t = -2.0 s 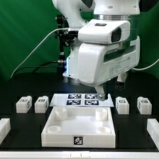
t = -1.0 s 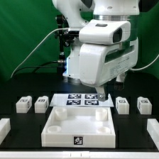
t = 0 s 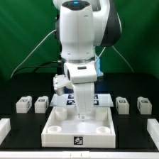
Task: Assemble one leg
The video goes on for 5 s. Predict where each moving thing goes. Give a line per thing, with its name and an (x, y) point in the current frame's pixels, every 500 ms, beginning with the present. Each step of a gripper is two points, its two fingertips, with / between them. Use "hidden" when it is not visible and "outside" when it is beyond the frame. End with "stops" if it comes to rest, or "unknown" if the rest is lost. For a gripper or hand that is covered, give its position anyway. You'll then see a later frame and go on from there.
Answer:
white square tabletop: (79, 127) (87, 127) (88, 127) (100, 130) (115, 134) (121, 136) stops
gripper: (81, 118)/(78, 107) (80, 115)/(78, 110) (79, 113)/(79, 112) (79, 113)/(79, 112) (104, 121)/(104, 119) (113, 124)/(112, 122) (113, 129)/(111, 117) (113, 130)/(111, 117) (113, 127)/(113, 114) (134, 107)/(147, 99) (139, 104)/outside

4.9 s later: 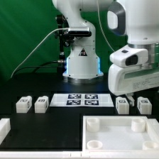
white table leg with markers: (144, 105) (144, 105) (144, 105) (145, 105) (145, 105) (145, 105) (146, 105) (145, 94) (145, 84) (137, 84) (135, 91)
gripper: (136, 106)/(156, 100) (138, 105)/outside (138, 100)/outside (138, 102)/outside (137, 105)/(157, 103) (142, 104)/(152, 103) (142, 104)/(152, 103) (141, 98)/(150, 96) (140, 79)/(151, 77) (130, 80)/(143, 77) (120, 87)/(133, 85)

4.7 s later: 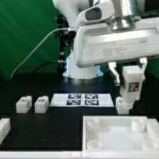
white table leg with markers: (131, 86) (137, 95) (143, 104) (149, 113) (150, 119) (151, 126) (152, 131) (151, 129) stops
gripper: (125, 85)/(138, 82) (120, 87)/(133, 85) (132, 101)/(147, 99) (141, 113)/(154, 110) (142, 120)/(156, 117) (143, 123)/(157, 121) (143, 129)/(157, 127) (143, 128)/(156, 126) (134, 129)/outside (133, 129)/outside (138, 121)/outside

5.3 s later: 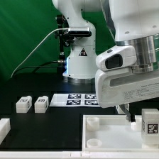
white table leg with markers: (151, 129) (151, 129) (150, 128) (151, 130) (152, 131) (152, 131) (153, 131) (156, 131) (154, 131) (153, 132) (151, 132)
gripper: (136, 121)/outside (134, 121)/outside (141, 119)/(156, 117) (148, 119)/outside (156, 120)/outside (139, 119)/outside (138, 122)/outside (147, 123)/outside (150, 120)/outside (152, 121)/outside (142, 124)/outside

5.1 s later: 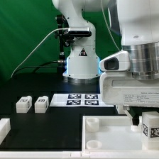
white square tabletop: (121, 136) (121, 136) (121, 136) (121, 136) (121, 136) (121, 136) (121, 136) (121, 136) (121, 135) (121, 133) (121, 131)
gripper: (140, 124)/outside (134, 128)/outside (144, 126)/outside (146, 124)/(154, 131) (146, 124)/(152, 131) (146, 121)/outside (137, 127)/outside (145, 127)/outside (145, 125)/(158, 131) (149, 123)/(152, 131) (151, 123)/(149, 131)

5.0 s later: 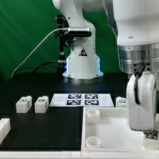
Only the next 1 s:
white square tabletop: (121, 131) (120, 133) (119, 135)
gripper: (151, 123)/(149, 131) (149, 123)/(148, 130) (156, 110)/(153, 124)

